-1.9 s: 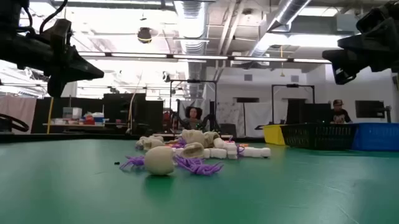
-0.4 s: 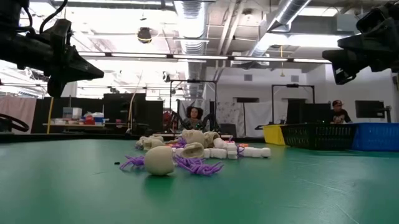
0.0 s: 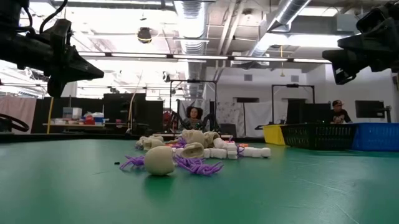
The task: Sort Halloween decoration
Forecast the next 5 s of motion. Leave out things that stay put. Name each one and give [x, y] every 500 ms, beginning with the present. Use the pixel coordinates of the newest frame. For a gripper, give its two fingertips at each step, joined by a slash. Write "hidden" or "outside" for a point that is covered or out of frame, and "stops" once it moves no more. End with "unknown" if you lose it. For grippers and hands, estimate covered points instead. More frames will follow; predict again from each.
robot's right gripper: [334, 50]/[321, 61] [334, 50]/[321, 61] [334, 50]/[321, 62] [334, 50]/[321, 61] [334, 50]/[321, 61] [334, 50]/[321, 62] [334, 50]/[321, 62] [334, 50]/[321, 62] [334, 50]/[321, 62] [334, 49]/[321, 61] outside/[325, 3]

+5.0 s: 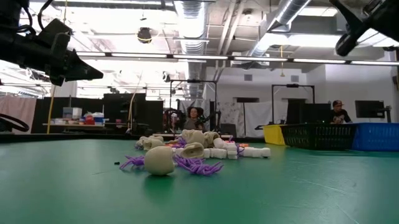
robot's left gripper: [101, 75]/[101, 75] [102, 75]/[102, 75] [102, 74]/[102, 74] [104, 40]/[104, 39] [105, 5]/outside [120, 13]/[123, 7] [117, 23]/[121, 18] [113, 30]/[117, 26] [113, 30]/[117, 26] [120, 39]/[124, 36] [121, 41]/[126, 38]
robot's right gripper: outside/[325, 3] outside outside/[324, 1] outside/[317, 7] outside/[287, 4] [229, 68]/[240, 74] [190, 108]/[202, 109] [186, 131]/[200, 129] [188, 145]/[202, 144] [197, 151]/[203, 151] [195, 148]/[201, 148]

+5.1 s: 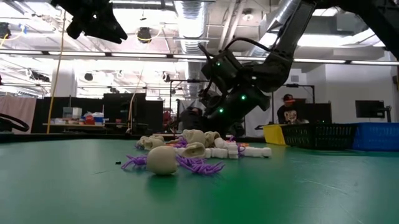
robot's right gripper: [195, 146]/[200, 146] [209, 105]/[214, 105] [276, 98]/[282, 98] [311, 119]/[318, 119] [305, 127]/[323, 127] [244, 71]/[255, 76] [192, 79]/[202, 85] [153, 104]/[164, 107] [152, 133]/[163, 134] [153, 137]/[166, 139] [147, 147]/[160, 147]

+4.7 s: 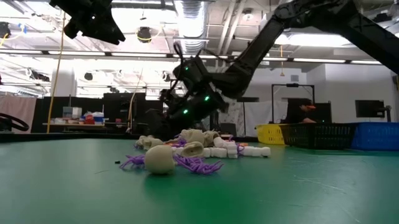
robot's right gripper: [148, 144]/[161, 144] [149, 148]/[160, 148] [152, 146]/[158, 146] [161, 113]/[166, 114] [212, 92]/[217, 93] [274, 92]/[280, 92] [307, 110]/[314, 109] [312, 121]/[322, 121] [295, 108]/[308, 109] [235, 72]/[242, 75] [181, 82]/[188, 85]

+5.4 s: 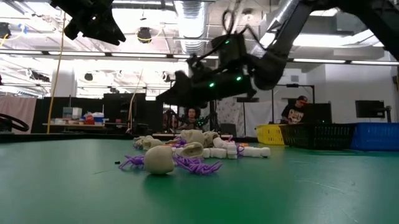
robot's right gripper: [157, 98]/[165, 102] [146, 113]/[154, 115] [142, 127]/[151, 128] [142, 137]/[151, 138] [143, 146]/[152, 147] [147, 148]/[152, 149] [148, 120]/[153, 122] [172, 88]/[176, 90] [232, 84]/[237, 85] [284, 92]/[290, 92] [299, 114]/[306, 114]

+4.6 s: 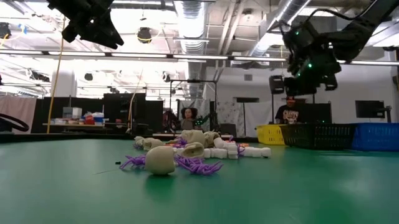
robot's right gripper: [289, 96]/[296, 96] [301, 118]/[308, 118] [303, 124]/[313, 125] [282, 109]/[294, 111] [227, 73]/[236, 76] [173, 70]/[180, 75] [139, 89]/[148, 93] [131, 118]/[139, 121] [130, 130]/[139, 133] [133, 134]/[141, 135] [136, 141]/[144, 142]

